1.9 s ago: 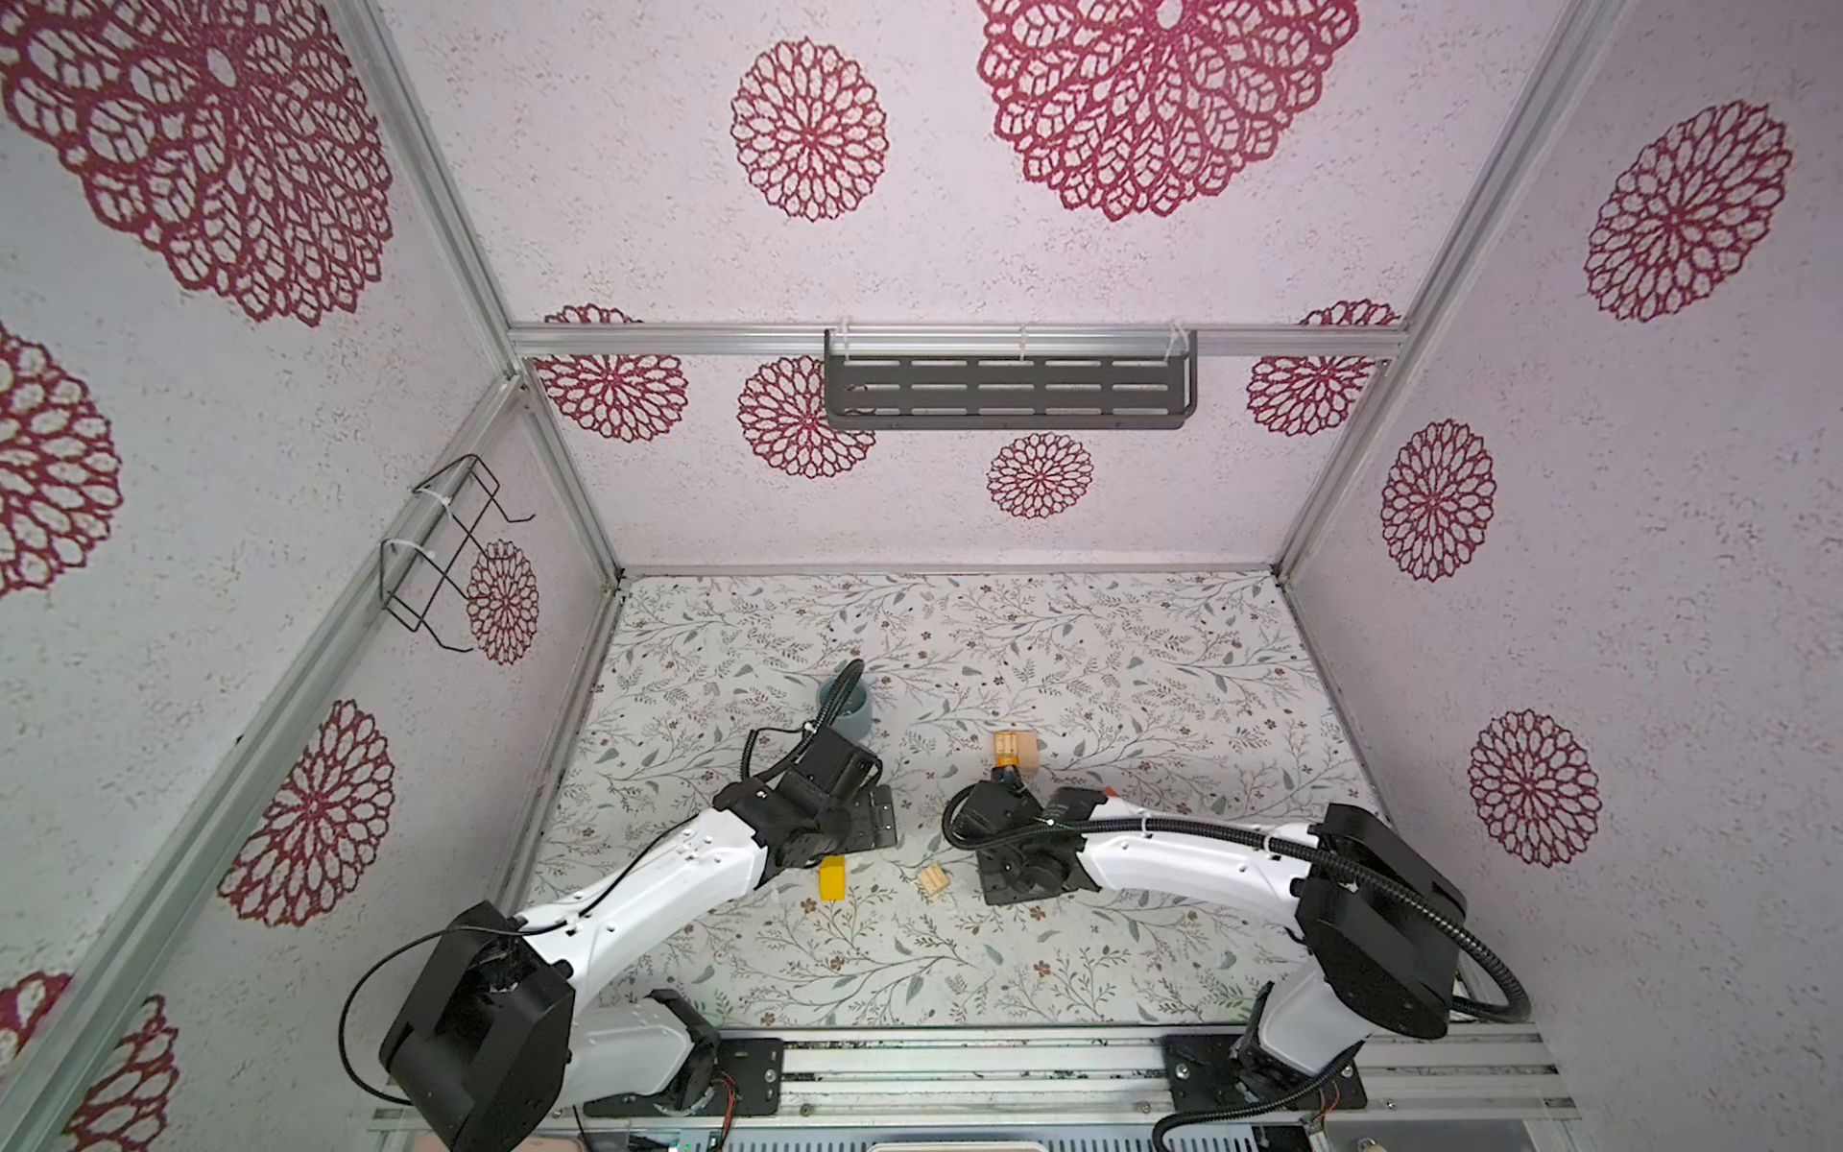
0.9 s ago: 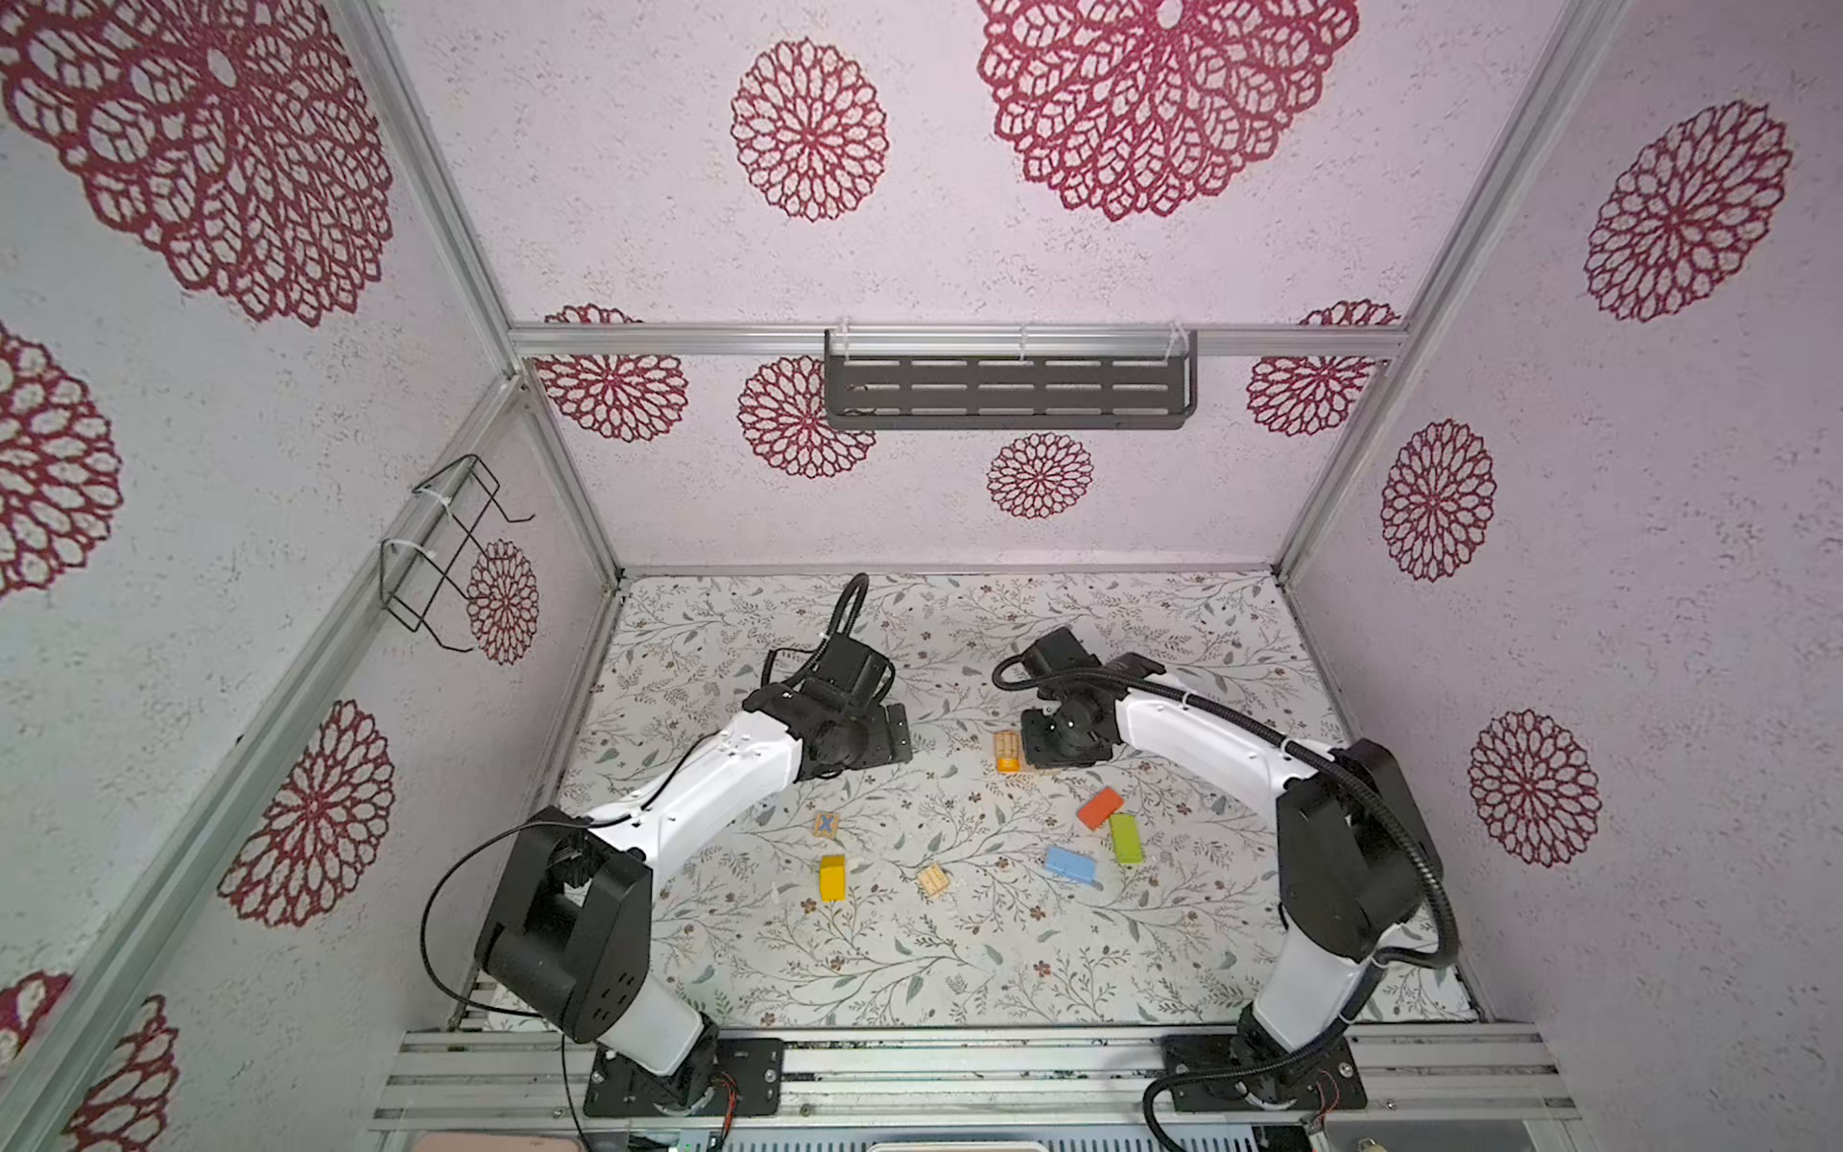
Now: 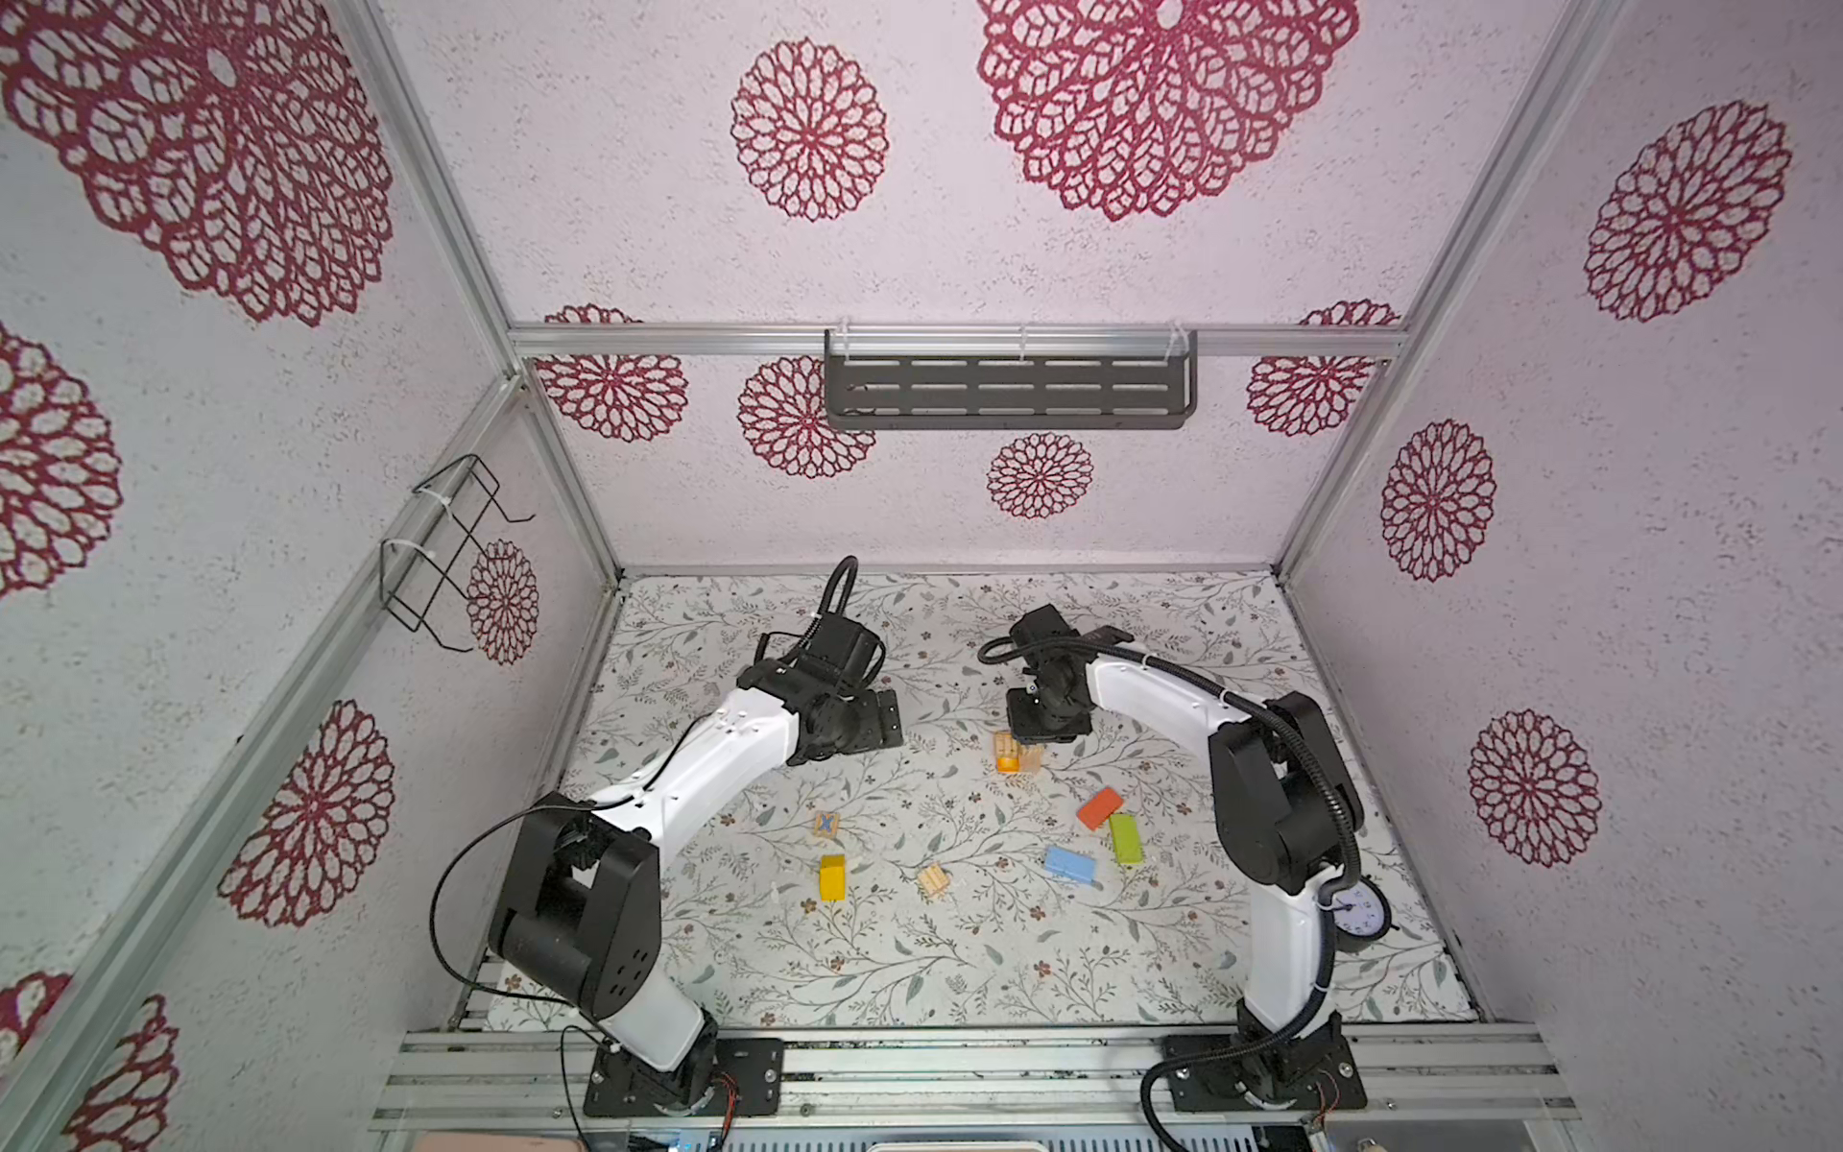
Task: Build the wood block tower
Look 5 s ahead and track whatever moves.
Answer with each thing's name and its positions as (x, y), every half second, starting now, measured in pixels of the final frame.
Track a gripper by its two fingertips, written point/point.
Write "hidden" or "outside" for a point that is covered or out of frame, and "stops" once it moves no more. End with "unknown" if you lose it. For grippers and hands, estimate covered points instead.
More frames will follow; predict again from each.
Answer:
robot's left gripper: (820, 743)/(890, 729) (818, 745)/(889, 731) (818, 745)/(889, 732) (818, 745)/(888, 732) (818, 745)/(888, 732) (817, 744)/(888, 731) (816, 743)/(887, 730) (816, 744)/(887, 730) (824, 741)/(894, 727) (903, 721)/(956, 716) (946, 740)/(967, 737)
robot's right gripper: (1022, 735)/(1040, 734) (1020, 730)/(1038, 730) (1018, 730)/(1037, 730) (1019, 730)/(1037, 730) (1022, 733)/(1040, 734) (1021, 738)/(1042, 739) (1020, 735)/(1041, 736) (1014, 733)/(1045, 735) (1021, 729)/(1046, 731) (1073, 723)/(1074, 723) (1060, 728)/(1062, 729)

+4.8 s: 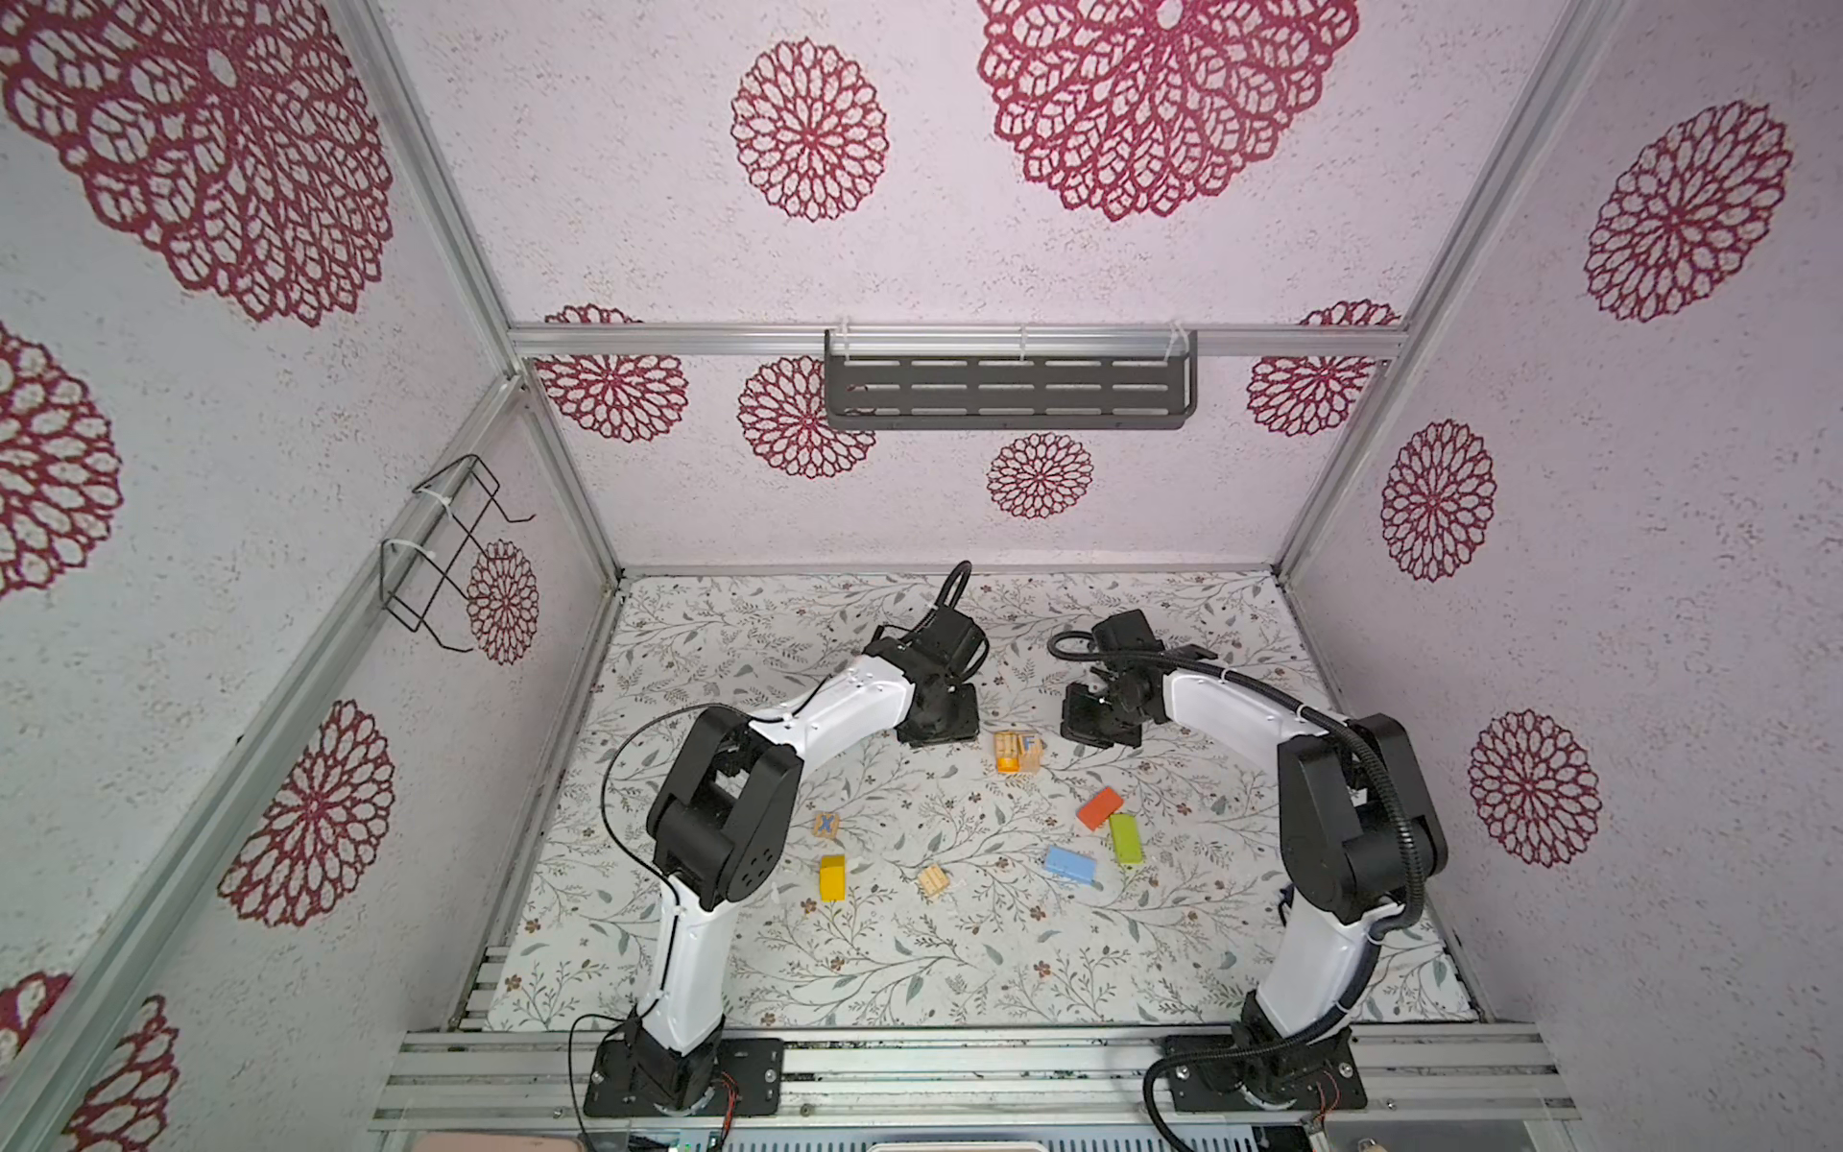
robot's left gripper: (938, 732)/(967, 729) (958, 741)/(970, 739) (977, 740)/(982, 739) (984, 744)/(986, 744) (993, 745)/(995, 745) (987, 747)/(999, 745) (952, 741)/(973, 737) stops

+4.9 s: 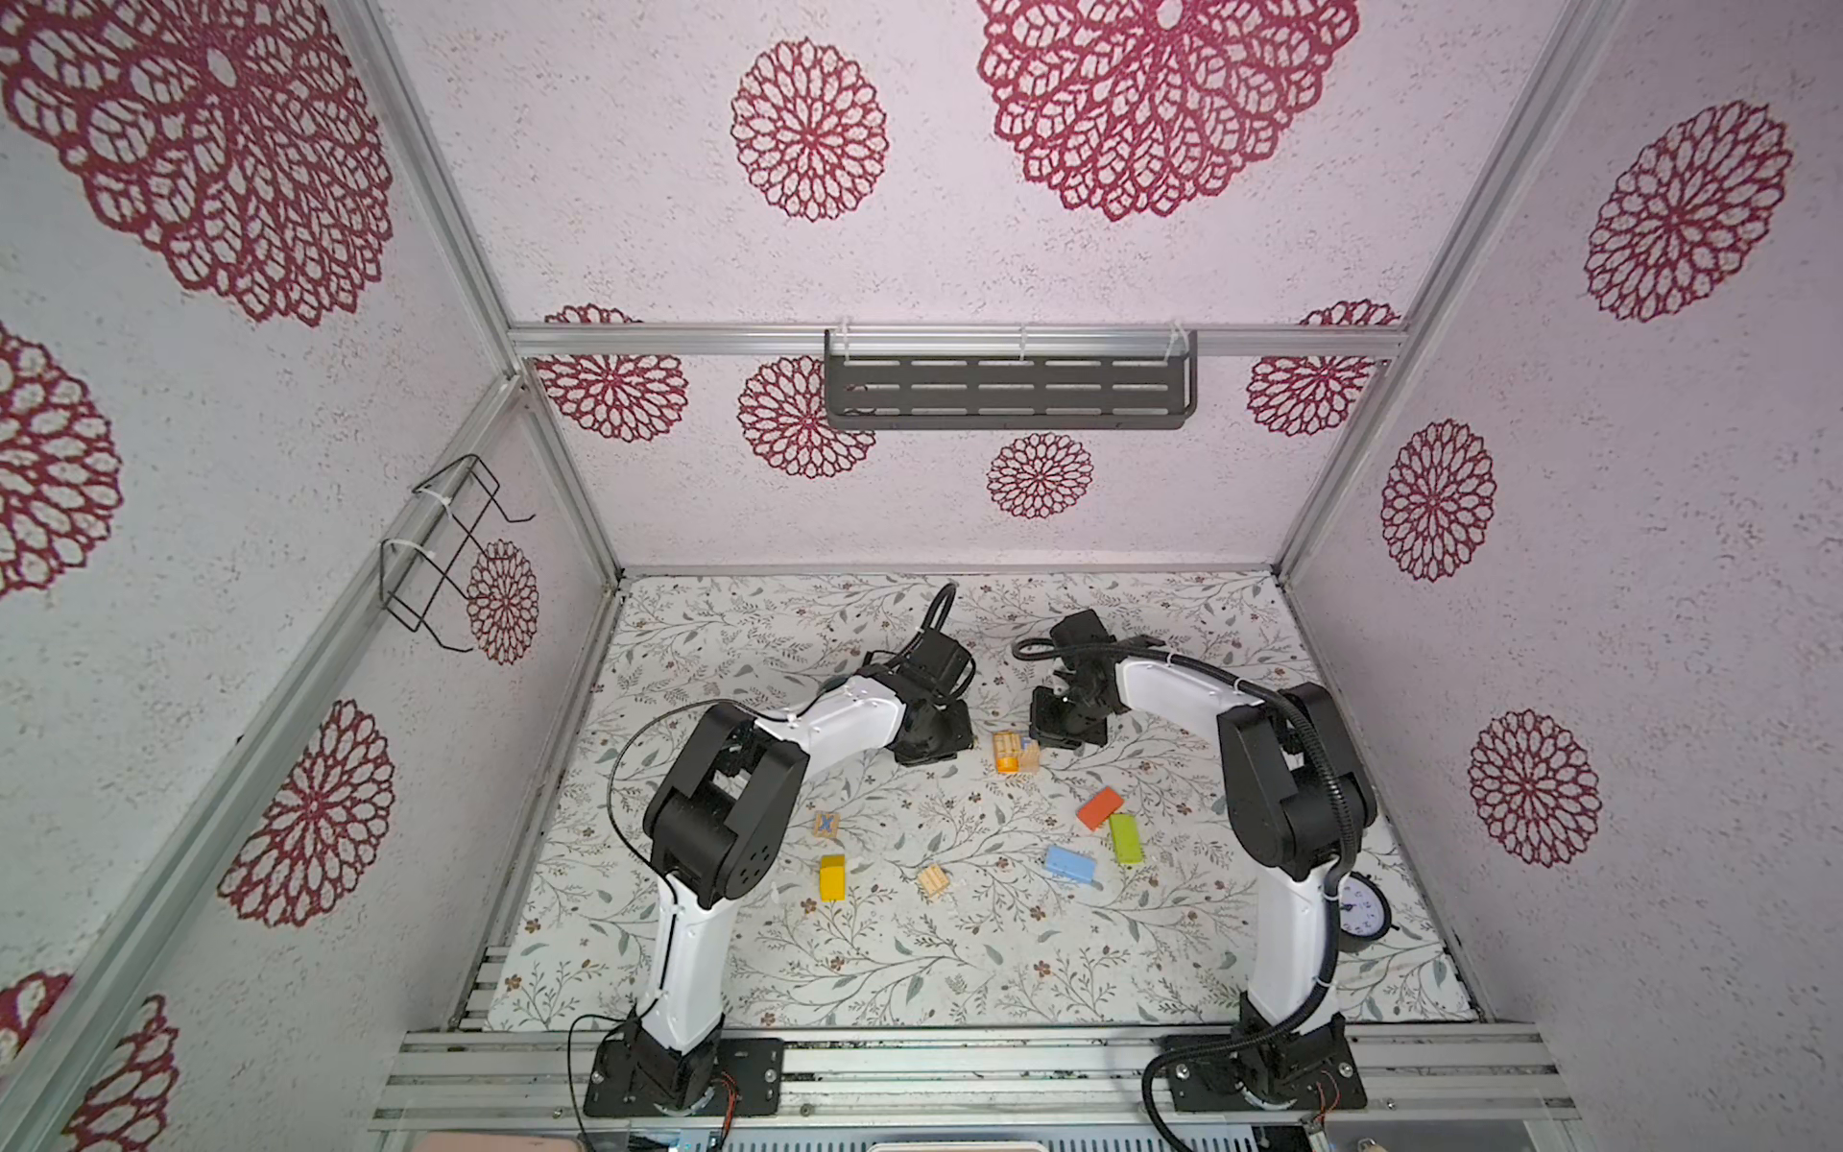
robot's left gripper: (950, 747)/(952, 747) (939, 739)/(949, 737) (894, 749)/(940, 738) (857, 794)/(921, 781) (849, 804)/(914, 792) (847, 803)/(912, 792) (848, 796)/(914, 785) stops
robot's right gripper: (1038, 741)/(1039, 741) (1043, 745)/(1055, 747) (1070, 734)/(1109, 741) (1060, 797)/(1103, 807) (1057, 809)/(1104, 825) (1056, 807)/(1102, 824) (1068, 807)/(1098, 816) (1065, 805)/(1117, 818) (1054, 780)/(1105, 792) (1062, 793)/(1098, 799) (1071, 810)/(1094, 813)

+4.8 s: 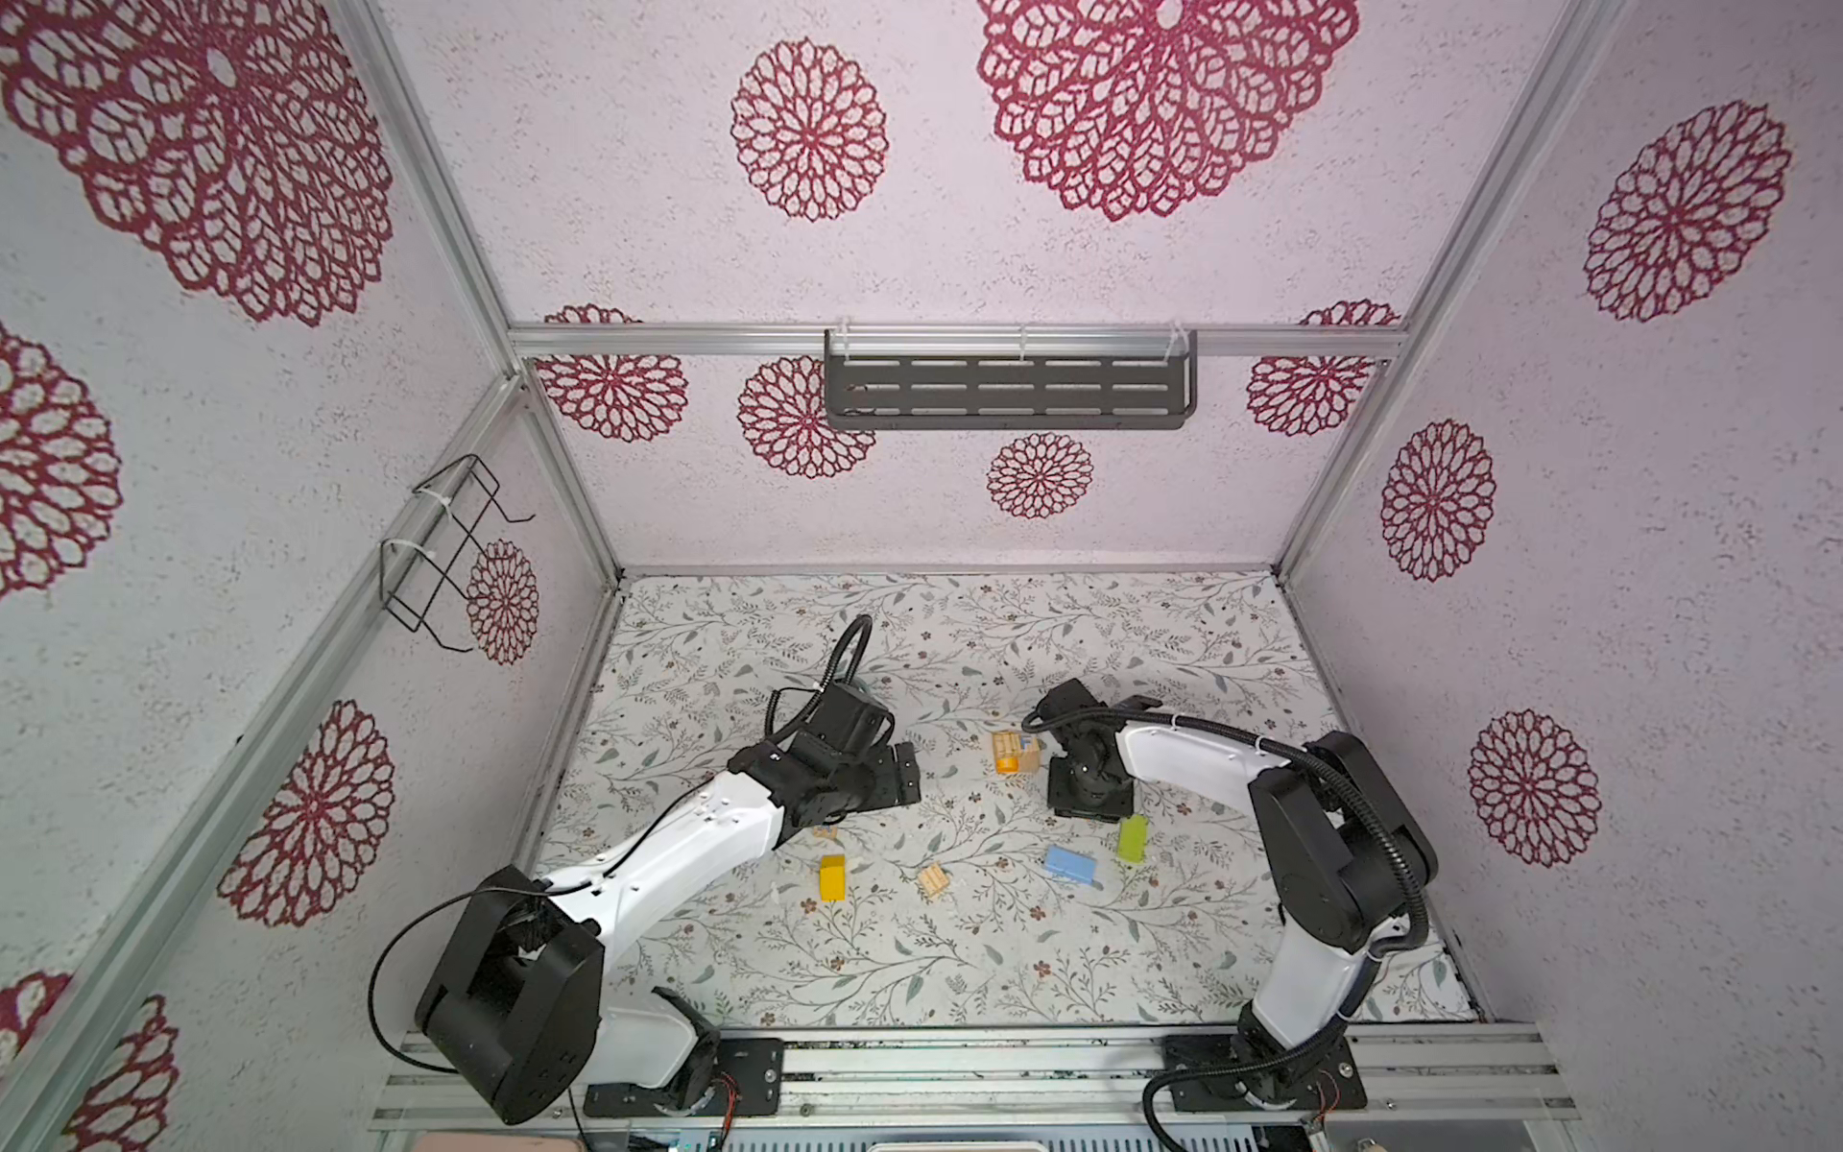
robot's right gripper: (1067, 809)/(1093, 813) (1074, 811)/(1096, 814) (1047, 772)/(1070, 773) (1011, 745)/(1032, 745) (1001, 750)/(1023, 749) (999, 762)/(1021, 760) (999, 767)/(1021, 766) (996, 764)/(1017, 762) (996, 764)/(1019, 762) (994, 764)/(1023, 761) (1008, 757)/(1038, 755)

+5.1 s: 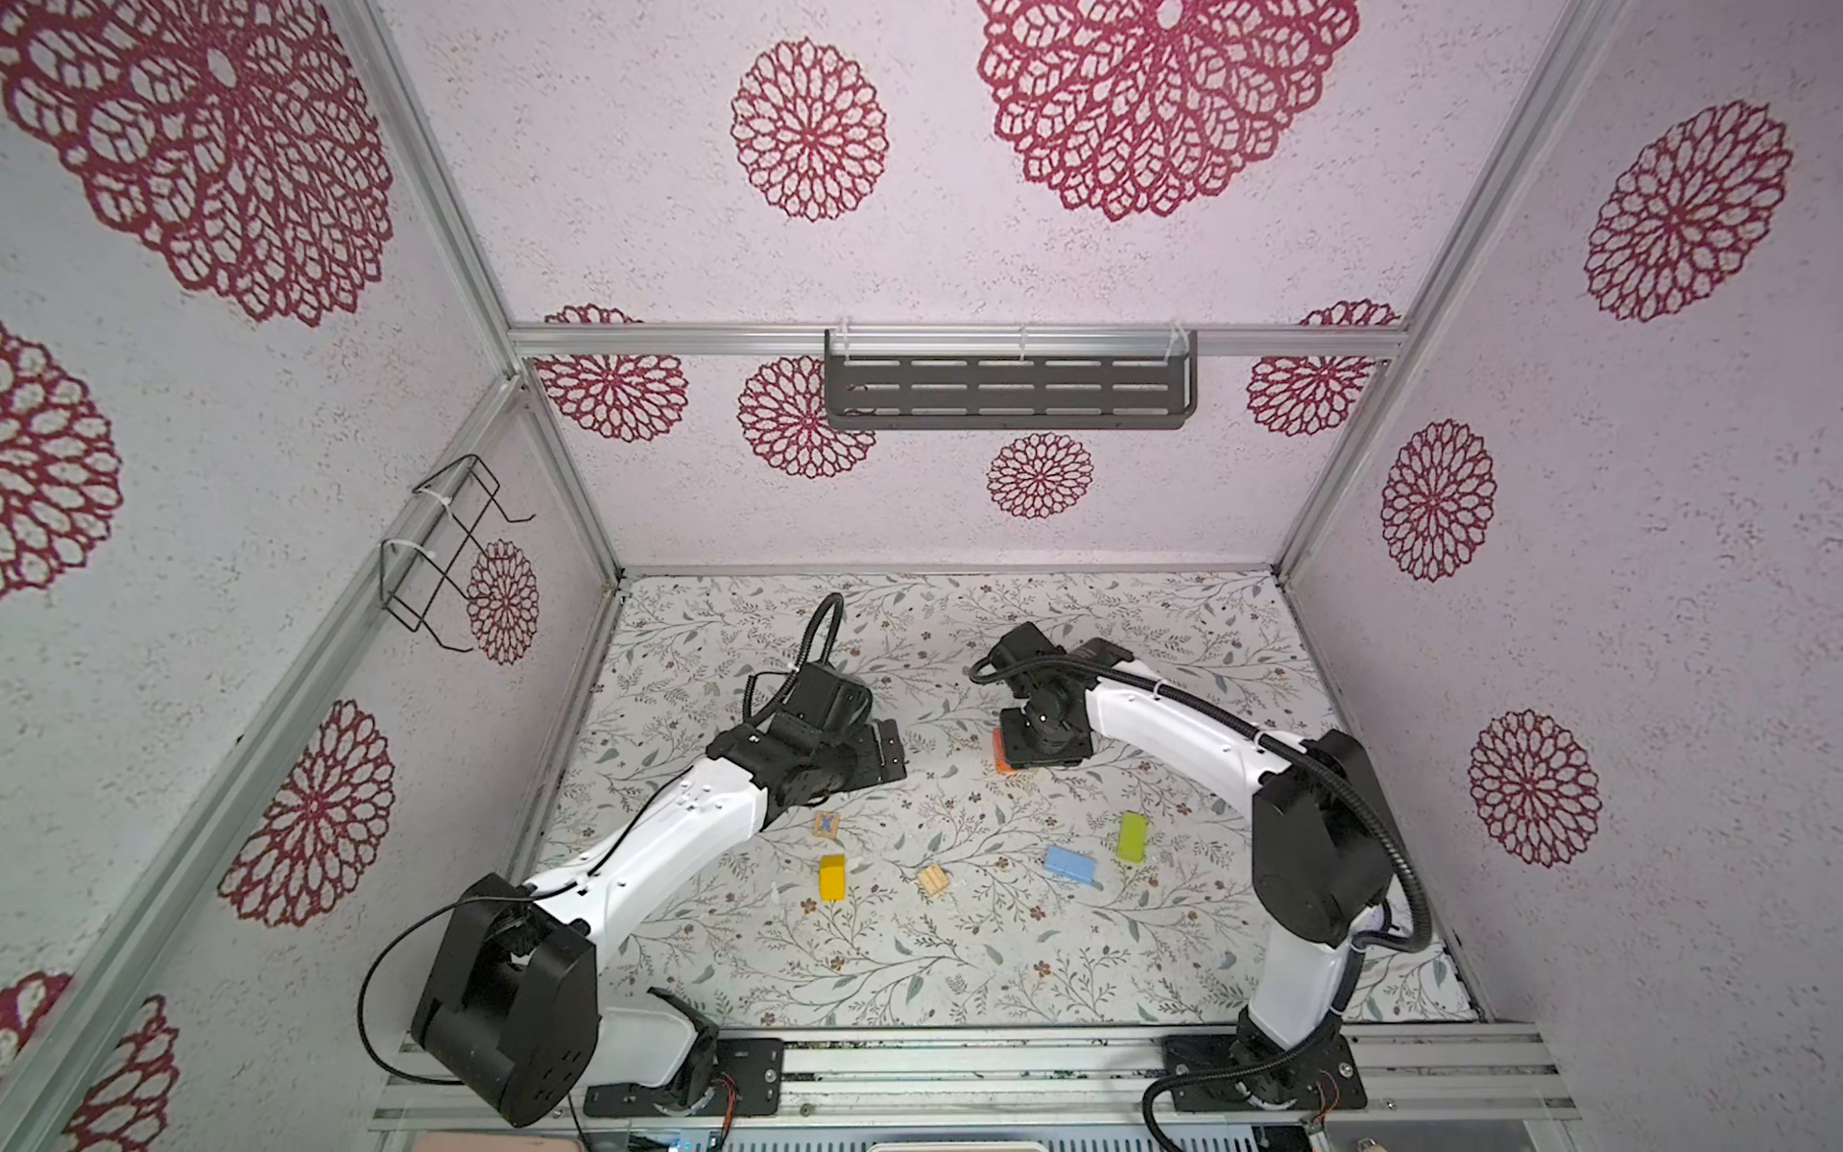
robot's left gripper: (834, 771)/(903, 754) (865, 787)/(938, 779) (894, 819)/(967, 817) (890, 824)/(963, 822) (888, 824)/(962, 822) (888, 818)/(962, 815) (879, 783)/(950, 773) (872, 753)/(941, 742) stops
robot's right gripper: (1016, 758)/(1046, 756) (1073, 806)/(1102, 807) (1123, 860)/(1158, 867) (1118, 850)/(1157, 861) (1117, 848)/(1145, 855) (1115, 843)/(1138, 848) (1081, 792)/(1102, 793) (1048, 757)/(1068, 755) (1032, 753)/(1051, 751) stops

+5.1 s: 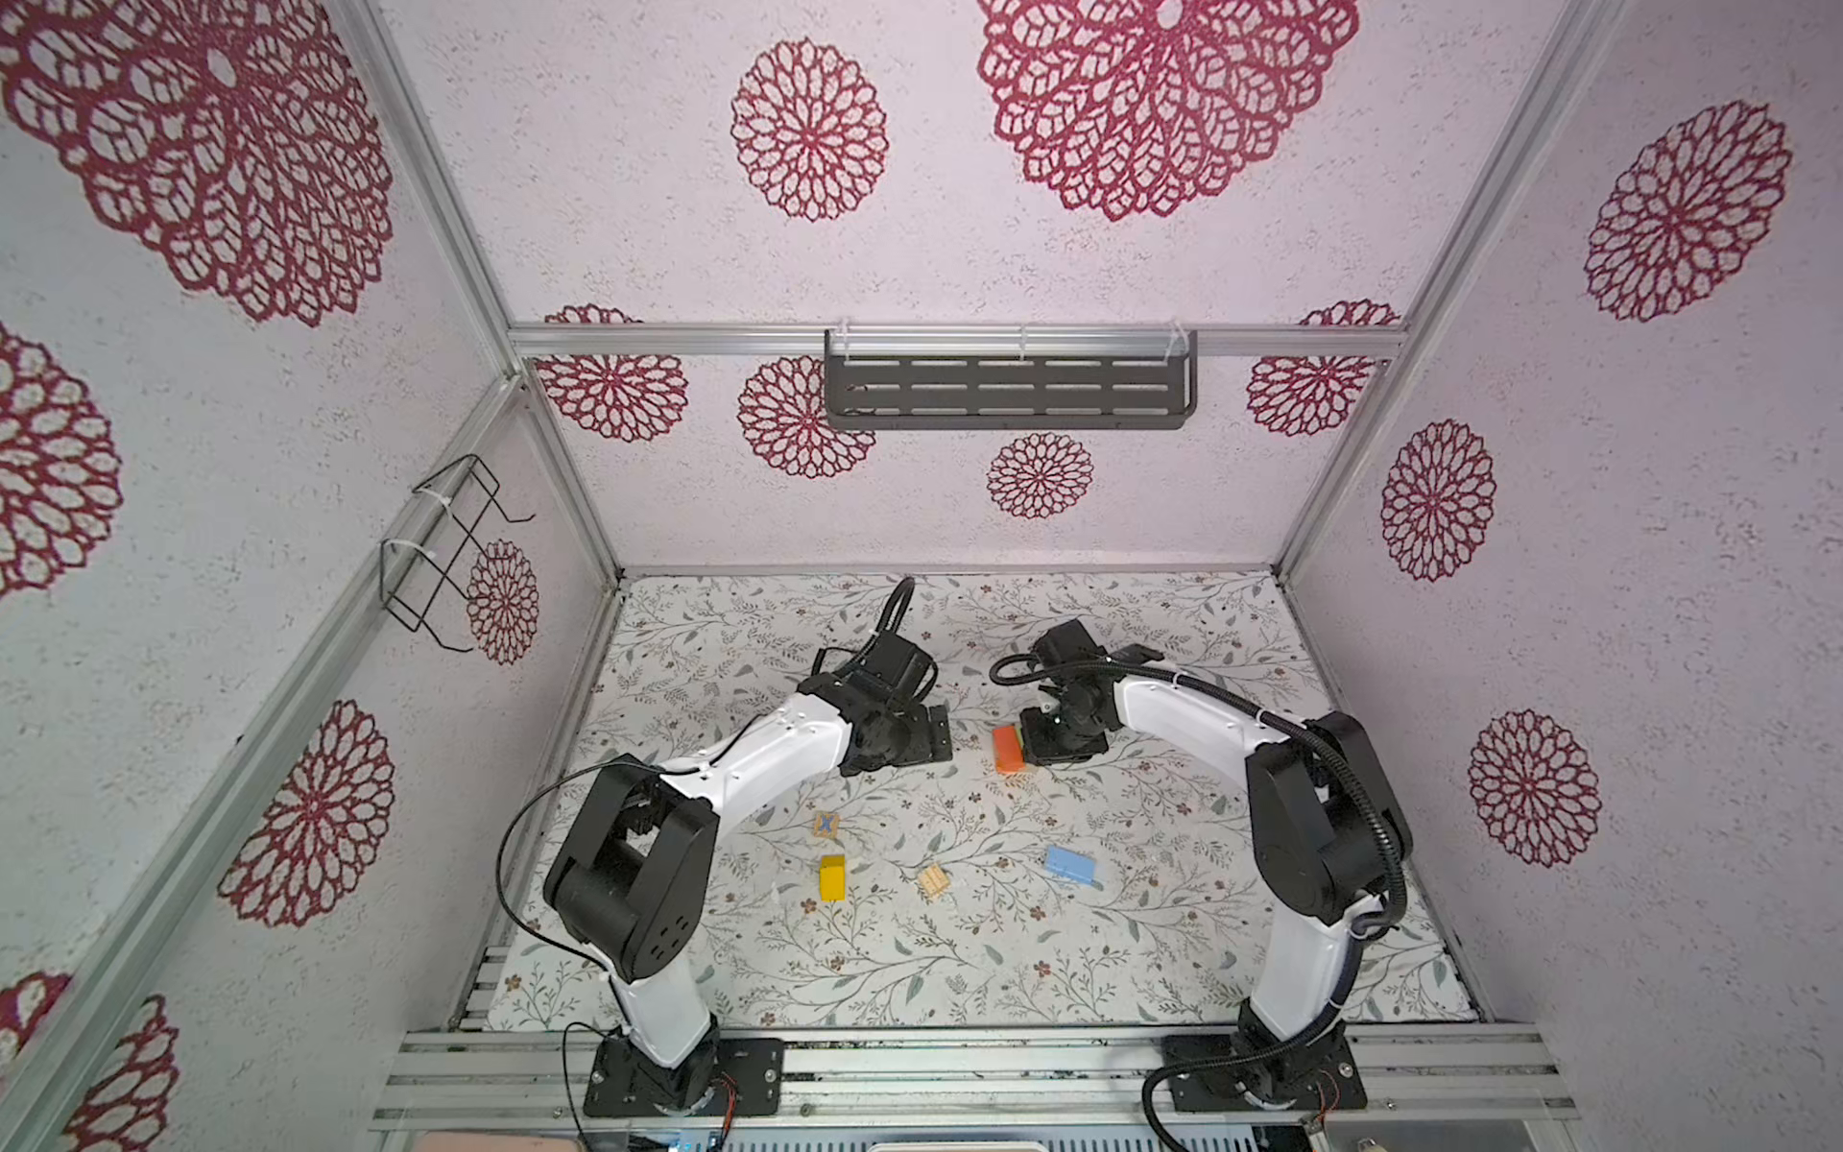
robot's left gripper: (874, 755)/(942, 743) (874, 755)/(941, 744) (872, 753)/(940, 740) (872, 751)/(941, 739) (882, 732)/(951, 720) (833, 783)/(906, 772) (777, 838)/(851, 817) (767, 862)/(840, 838) stops
robot's right gripper: (1027, 757)/(1046, 755) (1025, 756)/(1048, 754) (1025, 755)/(1048, 754) (1021, 749)/(1054, 746) (1041, 739)/(1061, 737) (997, 790)/(1029, 779) (937, 846)/(977, 828) (909, 877)/(946, 856) stops

